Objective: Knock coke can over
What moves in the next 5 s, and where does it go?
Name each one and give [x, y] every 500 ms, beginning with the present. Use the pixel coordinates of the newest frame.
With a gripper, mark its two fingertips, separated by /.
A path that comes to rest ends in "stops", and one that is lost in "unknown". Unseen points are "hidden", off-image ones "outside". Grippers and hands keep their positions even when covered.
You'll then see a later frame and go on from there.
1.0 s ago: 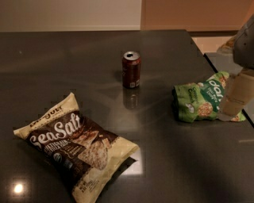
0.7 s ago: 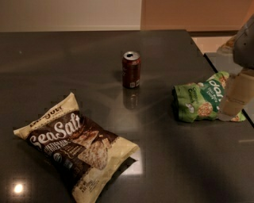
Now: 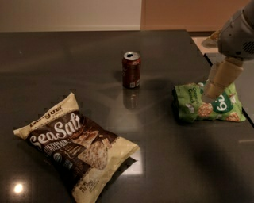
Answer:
red coke can: [131, 70] [131, 70] [131, 70] [131, 70] [131, 70] [131, 70] [131, 70] [131, 69] [132, 68] [140, 68] [148, 67]
robot gripper: [206, 99]/[204, 44] [188, 90]/[186, 42] [169, 86]/[169, 42] [154, 85]/[155, 44] [142, 84]/[146, 47] [136, 83]/[141, 49] [131, 80]/[137, 53] [128, 75]/[134, 55] [129, 71]/[134, 53] [137, 71]/[139, 53] [144, 72]/[144, 52]

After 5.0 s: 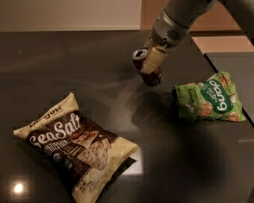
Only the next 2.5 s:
red coke can: [148, 67] [147, 73] [146, 79] [144, 84] [141, 88] [135, 92]
robot gripper: [144, 72]/[144, 52] [144, 78]/[142, 59] [144, 85]/[139, 66] [144, 91]/[136, 72] [141, 96]/[132, 77] [151, 105]/[129, 71]

